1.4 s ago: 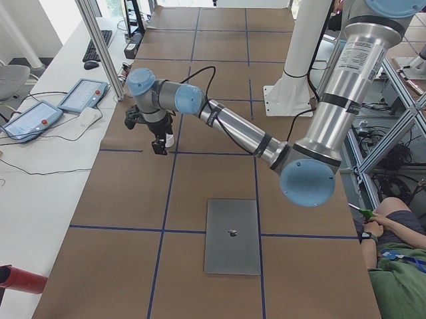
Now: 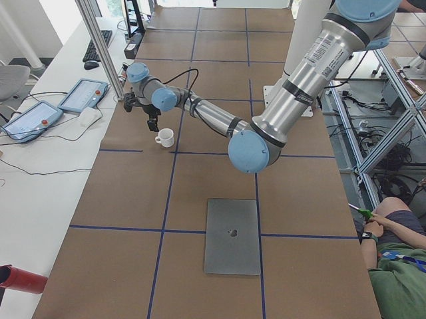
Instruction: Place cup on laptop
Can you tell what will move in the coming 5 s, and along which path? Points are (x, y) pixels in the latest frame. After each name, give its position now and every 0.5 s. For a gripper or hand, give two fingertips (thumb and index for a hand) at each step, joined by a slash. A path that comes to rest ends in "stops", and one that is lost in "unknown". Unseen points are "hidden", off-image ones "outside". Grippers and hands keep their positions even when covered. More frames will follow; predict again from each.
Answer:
white cup with handle: (165, 138) (165, 138) (165, 138) (165, 138) (165, 138) (166, 138) (165, 139) (164, 140) (175, 154) (198, 181) (221, 207)
human hand on the right: (371, 213)/(368, 219) (371, 213)/(368, 219) (371, 213)/(367, 219) (374, 211)/(369, 217) (376, 209)/(371, 215) (376, 211)/(371, 217) (375, 210)/(369, 216) (373, 209)/(367, 215) (374, 208)/(367, 214) (375, 207)/(370, 213) (377, 207)/(372, 211)
robot's left gripper: (157, 132)/(159, 117) (154, 135)/(155, 122) (154, 142)/(154, 129) (159, 145)/(159, 133) (160, 147)/(161, 135) (159, 144)/(159, 139) (156, 142)/(156, 140) (149, 142)/(149, 139) (161, 150)/(161, 147) (188, 178)/(188, 175) (207, 210)/(208, 206)

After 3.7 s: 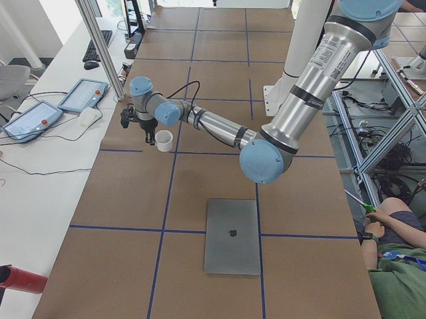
white cup with handle: (163, 140) (186, 167) (209, 193) (223, 213) (228, 225) (229, 231) stops
robot's left gripper: (152, 145)/(153, 142) (174, 162)/(175, 159) (199, 194)/(199, 191) (212, 222)/(213, 218) (216, 231)/(216, 228) (216, 236)/(217, 227) (212, 233)/(215, 212) (184, 229)/(190, 207) (185, 233)/(193, 210) (198, 241)/(202, 217) (207, 238)/(209, 214)

